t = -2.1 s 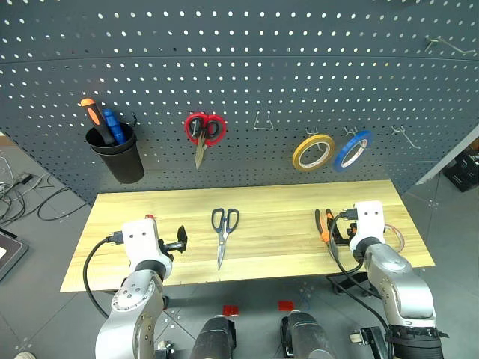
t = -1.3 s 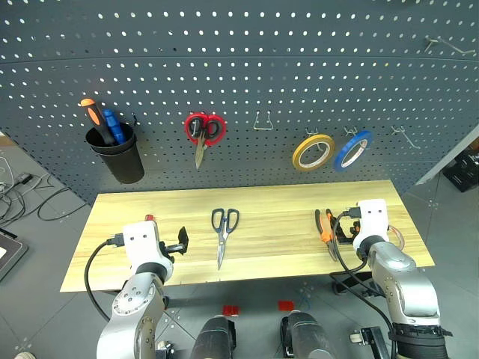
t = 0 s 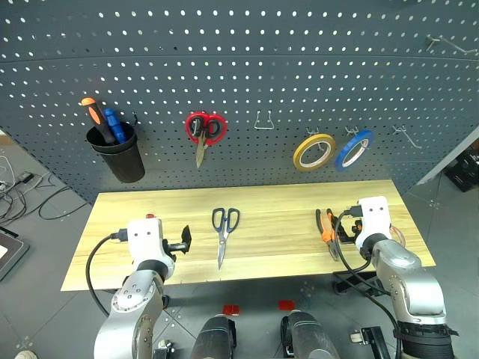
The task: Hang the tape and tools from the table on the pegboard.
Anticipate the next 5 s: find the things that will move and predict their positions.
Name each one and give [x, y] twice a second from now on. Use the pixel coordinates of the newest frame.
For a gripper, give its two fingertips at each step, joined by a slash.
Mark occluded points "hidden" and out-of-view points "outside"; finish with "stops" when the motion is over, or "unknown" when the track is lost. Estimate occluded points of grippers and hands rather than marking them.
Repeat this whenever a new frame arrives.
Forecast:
red tape roll: [389, 239] [386, 219] [387, 209] [389, 206] [393, 205] [406, 188] [413, 142] [406, 120] [376, 124] [365, 121] [385, 123]
orange-handled pliers: [328, 233] [326, 217] [326, 206] [327, 202] [326, 201] [324, 202] [320, 212] [316, 215] [306, 214] [306, 214] [314, 215]
blue-handled scissors: [224, 233] [216, 222] [212, 214] [211, 211] [209, 209] [209, 212] [211, 223] [209, 230] [201, 235] [201, 235] [207, 230]
red-handled screwdriver: [148, 240] [136, 234] [128, 229] [125, 226] [122, 226] [122, 230] [127, 241] [126, 248] [117, 260] [117, 261] [125, 250]
left gripper: [150, 225]/[188, 225] [257, 188]/[276, 212] [305, 195]/[316, 228] [320, 195]/[328, 230] [321, 191]/[330, 226] [314, 181]/[329, 214] [311, 160]/[334, 189] [317, 146]/[340, 176] [320, 147]/[343, 177] [305, 158]/[327, 187] [254, 217]/[275, 242]
right gripper: [333, 215]/[365, 208] [361, 217]/[394, 212] [361, 211]/[393, 207] [368, 209]/[392, 206] [377, 207]/[389, 205] [384, 189]/[391, 187] [389, 156]/[395, 153] [382, 135]/[388, 131] [361, 140]/[376, 134] [350, 182]/[384, 171] [309, 194]/[341, 185]

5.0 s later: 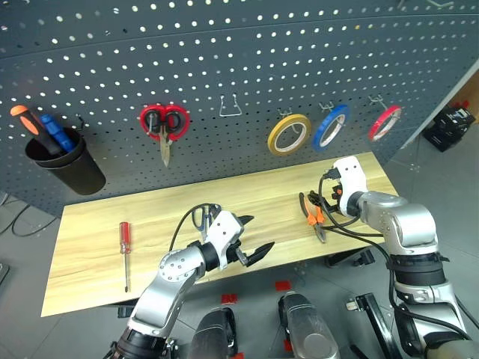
red tape roll: [385, 123] [407, 114] [411, 112] [419, 108] [416, 108] [417, 107] [417, 106] [417, 106] [419, 107] [427, 108] [420, 117]
orange-handled pliers: [314, 215] [322, 211] [324, 208] [326, 206] [326, 205] [325, 204] [325, 203] [323, 204] [320, 205] [309, 197] [291, 164]
blue-handled scissors: [207, 230] [210, 221] [211, 217] [212, 214] [212, 213] [211, 213] [211, 212] [211, 212] [212, 212] [212, 212] [215, 215]
red-handled screwdriver: [125, 250] [127, 237] [127, 233] [127, 230] [126, 228] [126, 228] [125, 227] [125, 227] [125, 227] [125, 226] [129, 228]
left gripper: [254, 217]/[275, 242] [243, 220]/[267, 242] [241, 221]/[265, 243] [241, 219]/[265, 242] [239, 219]/[264, 241] [237, 219]/[262, 241] [235, 220]/[260, 242] [236, 219]/[260, 241] [236, 219]/[260, 240] [235, 215]/[260, 237] [218, 200]/[249, 222]
right gripper: [309, 194]/[341, 185] [302, 202]/[334, 191] [307, 195]/[339, 187] [316, 188]/[347, 183] [319, 190]/[350, 186] [316, 195]/[345, 192] [313, 200]/[340, 197] [309, 196]/[333, 193] [305, 193]/[327, 189] [293, 186]/[314, 180] [277, 152]/[300, 145]

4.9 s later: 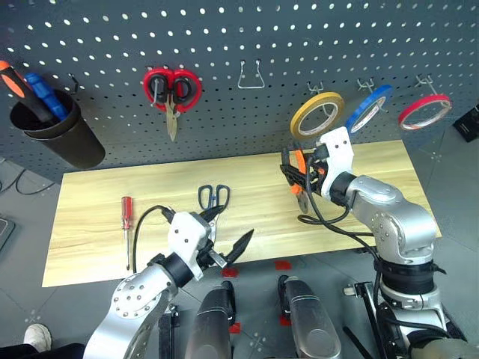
red tape roll: [425, 112] [405, 135] [405, 153] [408, 151] [411, 150] [417, 147] [419, 146] [418, 137] [433, 123] [435, 115] [434, 114]
orange-handled pliers: [296, 178] [274, 108] [272, 53] [272, 73] [272, 93] [273, 102] [271, 100] [266, 90] [265, 69] [263, 59] [261, 57]
blue-handled scissors: [214, 212] [219, 224] [225, 232] [226, 231] [226, 229] [227, 227] [227, 227] [222, 223] [220, 214] [218, 210] [217, 209]
red-handled screwdriver: [127, 226] [135, 234] hidden hidden hidden hidden hidden [144, 231] [137, 222] [133, 219] [132, 219]
left gripper: [225, 206]/[254, 229] [193, 172]/[231, 191] [174, 125]/[220, 144] [180, 124]/[225, 142] [187, 123]/[230, 140] [192, 121]/[233, 137] [188, 138]/[229, 153] [182, 209]/[217, 217] [181, 224]/[216, 231] [174, 215]/[211, 223] [164, 195]/[202, 202]
right gripper: [281, 166]/[303, 159] [264, 93]/[290, 85] [256, 35]/[292, 26] [254, 59]/[287, 50] [252, 83]/[281, 74] [251, 99]/[284, 87] [263, 117]/[294, 98] [252, 178]/[275, 153] [259, 198]/[285, 182] [262, 194]/[287, 181] [268, 187]/[291, 172]

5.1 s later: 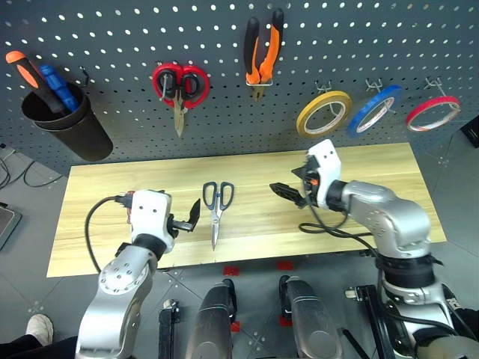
red tape roll: [433, 114] [421, 109] [427, 109] [436, 108] [440, 106] [440, 106] [438, 107] [435, 110] [430, 123] [426, 129] [419, 132]
orange-handled pliers: [261, 57] [251, 55] [257, 52] [257, 49] [257, 45] [259, 45] [260, 45] [261, 48] [268, 66] [267, 76] [265, 83]
blue-handled scissors: [217, 209] [212, 210] [213, 208] [213, 207] [212, 206] [210, 203] [206, 199] [201, 202] [207, 171] [201, 154] [194, 146]
red-handled screwdriver: [132, 219] [126, 223] [127, 220] [127, 219] [125, 217] [127, 217] [127, 217] [128, 217] [136, 220] [138, 224] [139, 228]
left gripper: [162, 191]/[200, 198] [168, 202]/[207, 202] [180, 205]/[219, 206] [184, 216]/[221, 217] [191, 210]/[220, 212] [204, 208]/[214, 208] [202, 208]/[208, 209] [195, 213]/[201, 215] [199, 183]/[206, 185] [194, 168]/[202, 170] [190, 163]/[197, 164]
right gripper: [269, 185]/[292, 171] [276, 212]/[285, 184] [272, 216]/[280, 187] [273, 217]/[280, 188] [270, 214]/[278, 186] [270, 214]/[278, 186] [270, 211]/[279, 184] [271, 196]/[282, 171] [275, 162]/[294, 141] [276, 151]/[296, 129] [274, 146]/[295, 123]

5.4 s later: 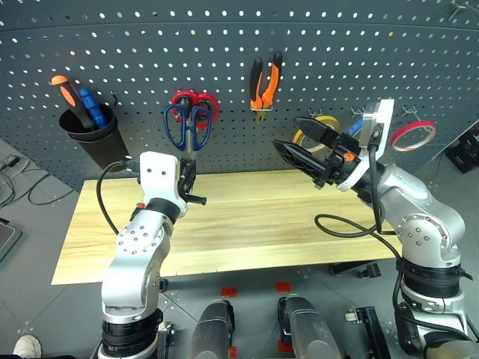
red tape roll: [413, 135] [408, 134] [412, 128] [423, 118] [436, 110] [435, 105] [439, 104] [439, 108] [425, 122] [418, 136] [413, 137]
orange-handled pliers: [264, 88] [259, 88] [259, 78] [260, 62] [262, 48] [258, 42] [259, 41] [260, 45] [262, 67] [269, 84] [265, 87]
blue-handled scissors: [189, 140] [189, 129] [185, 122] [181, 112] [177, 103] [173, 100] [174, 100] [174, 102] [185, 114] [198, 124] [197, 127]
red-handled screwdriver: [140, 230] [137, 233] [134, 229] [131, 222] [128, 217] [124, 216] [127, 217] [147, 217] [131, 172] [81, 91] [57, 49]
left gripper: [186, 159]/[194, 160] [164, 172]/[202, 173] [145, 188]/[186, 189] [122, 194]/[160, 195] [106, 197]/[141, 199] [109, 199]/[132, 199] [123, 202]/[133, 203] [148, 200]/[159, 203] [128, 155]/[144, 158] [70, 81]/[93, 82] [44, 46]/[68, 48]
right gripper: [272, 141]/[295, 119] [275, 144]/[296, 123] [261, 162]/[280, 137] [238, 190]/[252, 159] [220, 212]/[231, 176] [224, 209]/[236, 175] [226, 205]/[239, 172] [242, 191]/[257, 161] [260, 154]/[280, 132] [263, 115]/[284, 97] [264, 98]/[286, 81]

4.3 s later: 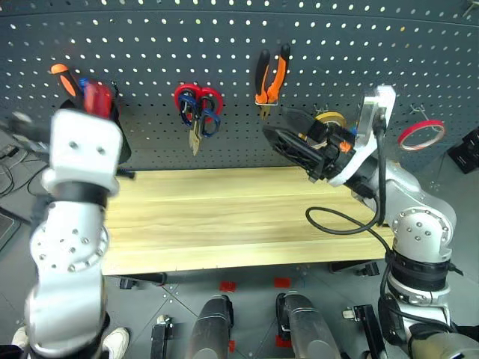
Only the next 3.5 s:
red tape roll: [421, 135] [414, 138] [411, 136] [408, 134] [406, 134] [405, 135] [405, 135] [409, 137]
orange-handled pliers: [270, 82] [266, 87] [262, 87] [258, 87] [257, 87] [258, 87] [259, 88] [262, 90]
blue-handled scissors: [198, 122] [198, 126] [194, 127] [190, 128] [188, 128] [188, 128] [190, 128] [193, 129]
red-handled screwdriver: [100, 127] [54, 37] [62, 67] [69, 97] [83, 112] [95, 114] [100, 114] [105, 114]
left gripper: [90, 111]/[111, 112] [41, 36]/[66, 37] [48, 61]/[71, 63] [56, 87]/[76, 89] [42, 99]/[88, 99] [28, 97]/[98, 95] [74, 131]/[138, 128] [130, 176]/[179, 174]
right gripper: [263, 128]/[284, 109] [263, 96]/[285, 79] [264, 100]/[286, 83] [265, 103]/[288, 86] [264, 105]/[287, 88] [265, 109]/[289, 93] [278, 142]/[304, 127] [296, 185]/[324, 172]

